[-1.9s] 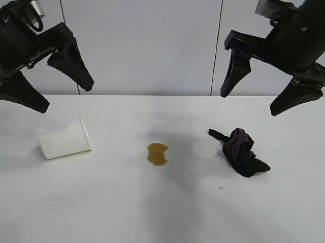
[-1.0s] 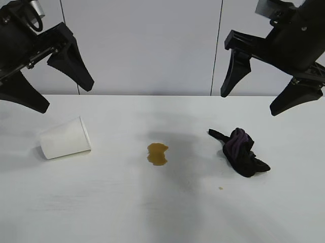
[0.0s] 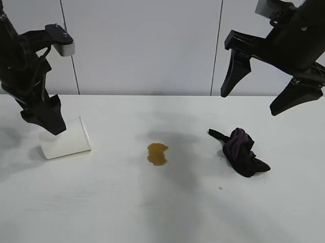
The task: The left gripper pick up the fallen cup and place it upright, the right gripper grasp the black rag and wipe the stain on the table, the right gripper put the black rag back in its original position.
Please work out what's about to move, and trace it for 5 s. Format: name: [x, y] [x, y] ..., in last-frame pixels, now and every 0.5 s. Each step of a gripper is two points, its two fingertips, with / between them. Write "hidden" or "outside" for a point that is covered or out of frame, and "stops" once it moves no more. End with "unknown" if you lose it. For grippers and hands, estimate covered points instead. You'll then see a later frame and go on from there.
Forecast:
white paper cup: [66, 139] [66, 139] [66, 139] [66, 133] [75, 104] [90, 101] [104, 105] [110, 134] [109, 156] [101, 157] [100, 157]
left gripper: [62, 122]/[59, 133] [73, 129]/[79, 149] [75, 135]/[83, 160] [77, 125]/[83, 146] [87, 97]/[93, 114] [101, 93]/[105, 107] [114, 96]/[116, 108] [116, 123]/[118, 139] [114, 143]/[117, 162] [113, 124]/[119, 148] [96, 74]/[62, 99]

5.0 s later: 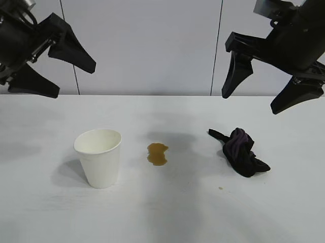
black and purple rag: [241, 152] [241, 152] [233, 149] [223, 145] [176, 127] [164, 151] [197, 143] [158, 158] [160, 145] [216, 153] [251, 164]
left gripper: [94, 70]/[57, 95] [82, 73]/[37, 98] [79, 74]/[34, 99] [79, 74]/[34, 99] [79, 74]/[34, 99] [79, 74]/[34, 99] [79, 74]/[34, 99] [79, 74]/[34, 99] [79, 74]/[34, 99] [79, 74]/[34, 99] [80, 76]/[34, 102]
right gripper: [224, 97]/[274, 113] [234, 122]/[282, 129] [229, 130]/[262, 133] [221, 133]/[236, 135] [174, 118]/[180, 119] [161, 143]/[168, 144] [195, 137]/[202, 138] [156, 150]/[163, 151] [159, 139]/[165, 140] [214, 145]/[221, 146] [232, 130]/[281, 138]

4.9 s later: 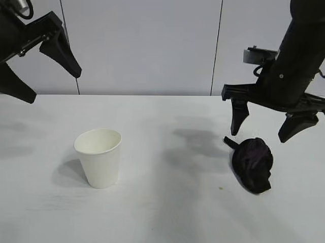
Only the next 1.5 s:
left gripper: [79, 76]/[34, 101] [82, 77]/[36, 106] stops
right gripper: [234, 135]/[282, 141] [224, 103]/[276, 119] [219, 88]/[273, 109] [218, 86]/[271, 107]

